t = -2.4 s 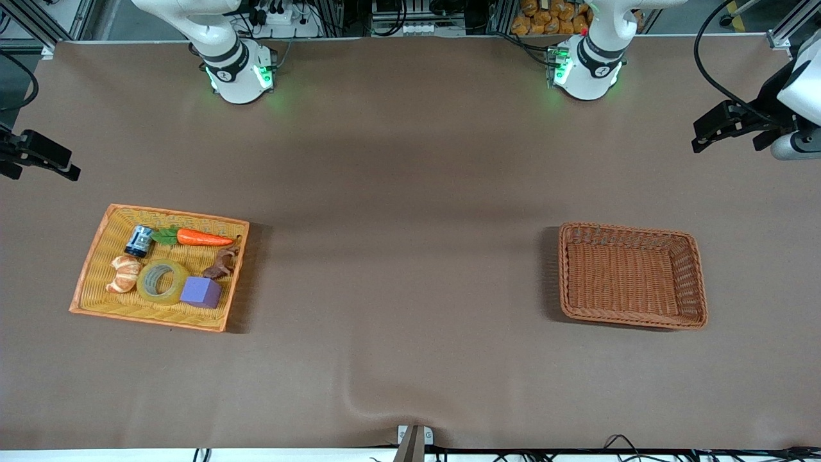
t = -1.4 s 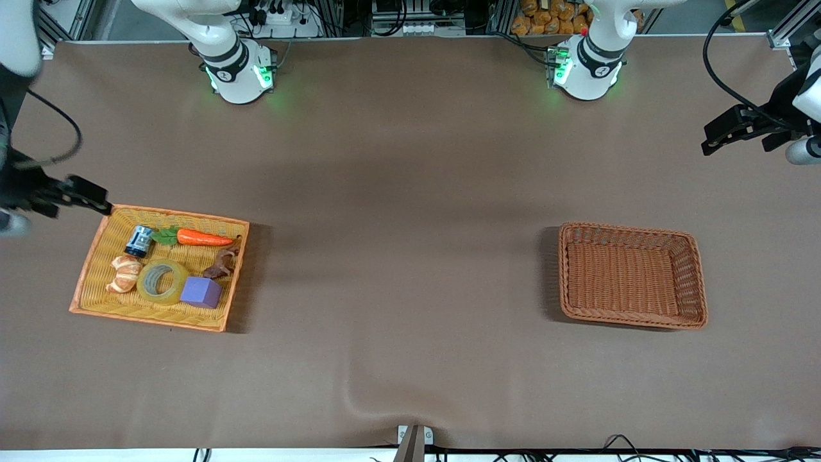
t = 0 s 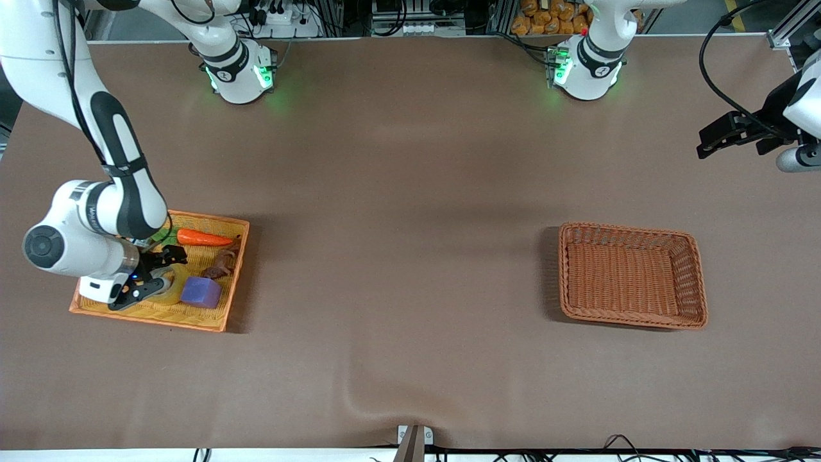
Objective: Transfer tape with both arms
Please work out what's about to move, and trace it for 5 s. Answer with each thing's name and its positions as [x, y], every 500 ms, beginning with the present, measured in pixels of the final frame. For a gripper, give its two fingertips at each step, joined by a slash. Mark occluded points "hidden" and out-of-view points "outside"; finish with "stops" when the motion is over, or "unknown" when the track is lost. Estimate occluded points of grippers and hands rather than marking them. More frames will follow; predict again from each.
yellow tape roll: [163, 282] [161, 281] [138, 279] [159, 278] [320, 257] [390, 248] stops
robot's left gripper: [701, 154]/[755, 150] [694, 159]/[746, 155] [681, 165]/[731, 161] [674, 168]/[722, 164] [665, 170]/[711, 163] [658, 174]/[702, 167] [632, 182]/[676, 172] [618, 188]/[661, 177] [610, 189]/[652, 177] [602, 192]/[643, 180] [595, 194]/[636, 181]
robot's right gripper: [149, 276]/[181, 260] [167, 274]/[185, 265] [159, 270]/[167, 266] [162, 265]/[171, 260] [335, 249]/[344, 248] [406, 246]/[414, 246] [355, 260]/[385, 263] [232, 251]/[276, 254] [150, 217]/[198, 216] [59, 184]/[110, 182] [31, 141]/[83, 141]

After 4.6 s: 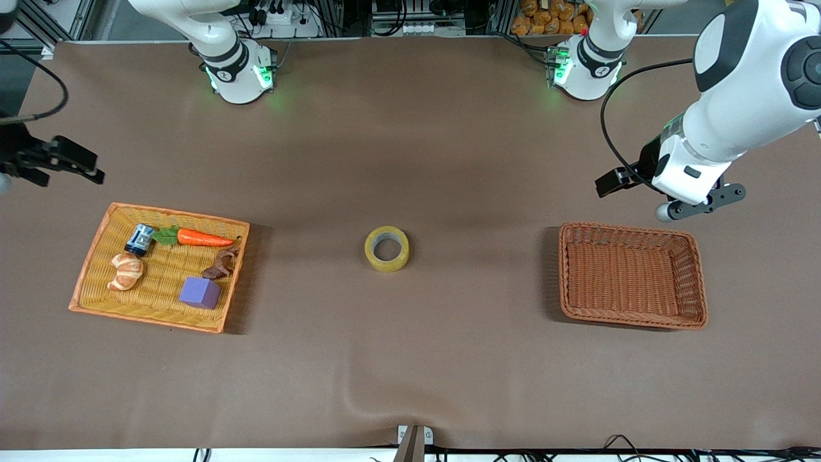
yellow tape roll: [386, 249] [386, 249] [386, 249] [386, 249] [386, 249] [386, 249] [388, 251] [395, 258] [402, 265] [475, 275] [579, 262]
robot's left gripper: [601, 193]/[642, 180] [593, 195]/[634, 181] [578, 198]/[617, 183] [519, 212]/[555, 195] [434, 213]/[469, 198] [393, 241]/[425, 227] [382, 242]/[413, 229] [392, 243]/[406, 237] [406, 250]/[413, 246] [483, 264]/[490, 259] [598, 256]/[607, 253]
robot's right gripper: [49, 180]/[100, 178] [30, 141]/[82, 140] [25, 139]/[78, 140] [21, 144]/[75, 145] [22, 144]/[75, 145] [21, 146]/[75, 146] [14, 152]/[69, 153] stops

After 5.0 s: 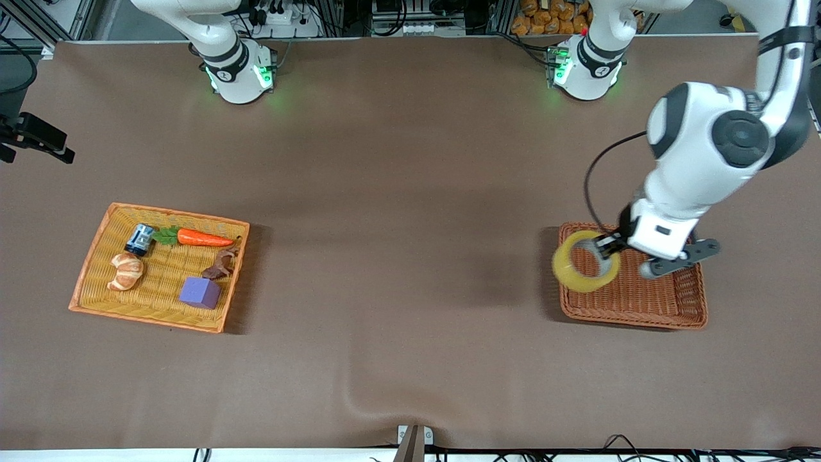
yellow tape roll: [586, 261] [630, 245] [629, 249] [630, 255] [626, 267] stops
robot's left gripper: [603, 255]/[612, 252] [649, 242]/[658, 240] [646, 245]/[655, 244] [644, 250]/[652, 248] [643, 265]/[651, 264] [643, 278]/[671, 274] [706, 265]/[752, 264] [751, 220]/[805, 218] [724, 175]/[775, 169] [727, 182]/[779, 175] [696, 190]/[748, 186]
robot's right gripper: [15, 158]/[70, 158] [18, 158]/[72, 159] [16, 159]/[71, 160] [18, 160]/[72, 161] [14, 161]/[68, 162] [16, 162]/[70, 163] [16, 163]/[70, 164] [14, 164]/[68, 166] [4, 163]/[59, 166] [1, 162]/[55, 165] outside/[53, 169]

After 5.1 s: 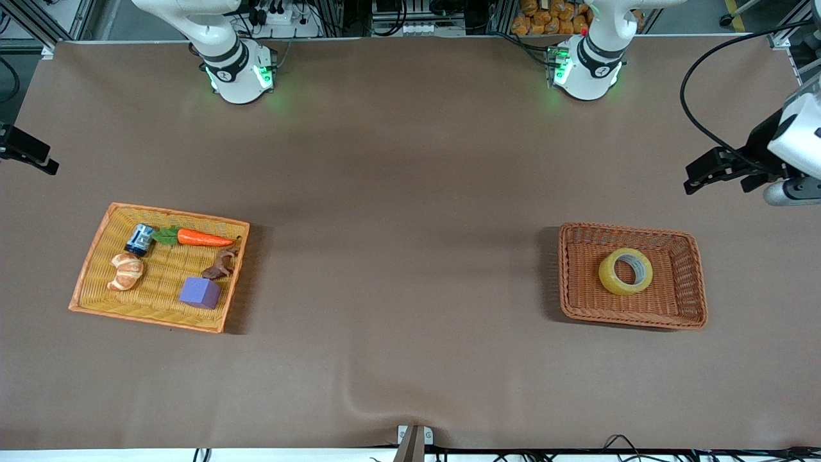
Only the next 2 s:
robot's left gripper: [689, 190]/[741, 188] [683, 191]/[735, 190] [690, 182]/[744, 181] [693, 176]/[748, 176] [694, 174]/[748, 173]

